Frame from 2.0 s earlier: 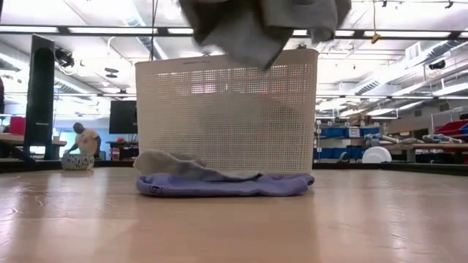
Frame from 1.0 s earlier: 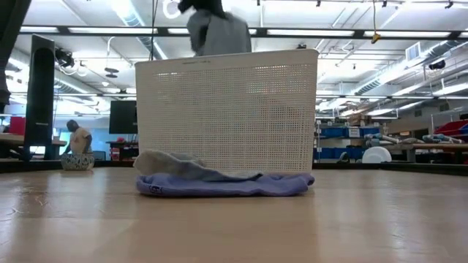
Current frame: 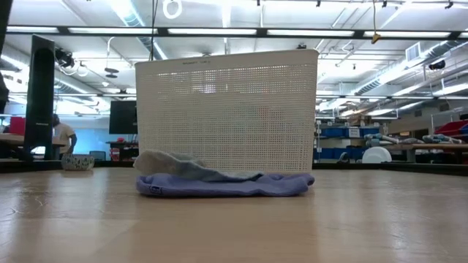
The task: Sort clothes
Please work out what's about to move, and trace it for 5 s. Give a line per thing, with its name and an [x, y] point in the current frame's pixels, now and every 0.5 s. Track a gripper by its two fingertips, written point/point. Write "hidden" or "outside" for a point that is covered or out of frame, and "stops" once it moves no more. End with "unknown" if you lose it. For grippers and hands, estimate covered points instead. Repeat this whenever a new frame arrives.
gray sock: [192, 167] [192, 167] [192, 167] [192, 167] [189, 159] [184, 139] [183, 113] [202, 64] [221, 15] hidden hidden
purple sock: [224, 185] [224, 185] [224, 185] [224, 185] [220, 176] [209, 155] [202, 141] [216, 162] [230, 183] stops
robot's left gripper: outside outside outside [184, 55]/[176, 35] [142, 85]/[133, 69] [139, 89]/[130, 73] [140, 89]/[132, 72] [140, 89]/[132, 72] [158, 92]/[152, 78] [188, 102]/[185, 90] [215, 127]/[215, 118]
robot's right gripper: outside outside [434, 69]/[431, 83] [289, 79]/[293, 87] [189, 87]/[198, 97] [188, 180]/[197, 181] [198, 58]/[198, 58] outside outside [254, 42]/[256, 43] outside/[293, 5]

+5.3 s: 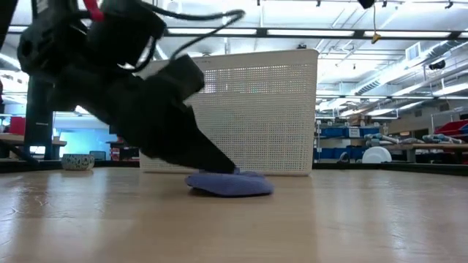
purple sock: [230, 183] [239, 123] [248, 64] [257, 4] hidden hidden hidden hidden hidden hidden hidden
robot's left gripper: [229, 169]/[231, 169] [249, 187]/[250, 187] [258, 86]/[258, 86] outside [239, 25]/[240, 23] [229, 27]/[233, 20] outside [147, 3]/outside [130, 20]/[119, 8] [132, 32]/[123, 22] [119, 41]/[112, 32]
robot's right gripper: outside [381, 75]/[374, 89] [373, 108]/[367, 119] [374, 110]/[367, 122] [387, 99]/[376, 113] [396, 85]/[381, 102] [373, 94]/[365, 105] [368, 85]/[360, 96] [368, 76]/[358, 88] [372, 73]/[361, 86] [373, 75]/[363, 88]

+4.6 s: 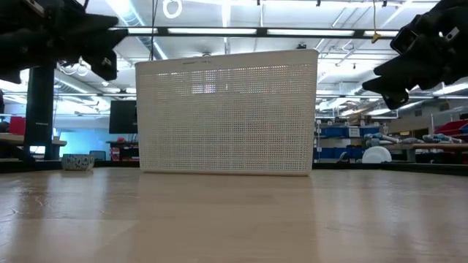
robot's left gripper: [128, 31]/[118, 21] [123, 54]/[117, 46] [124, 72]/[118, 66] [123, 69]/[117, 63] [123, 57]/[117, 50] stops
robot's right gripper: [373, 73]/[362, 87] [373, 75]/[363, 89] [374, 75]/[364, 88] [374, 77]/[364, 90] [365, 76]/[356, 88] [362, 74]/[355, 85] [370, 70]/[363, 81] [366, 73]/[362, 82] [361, 86]/[364, 90] stops

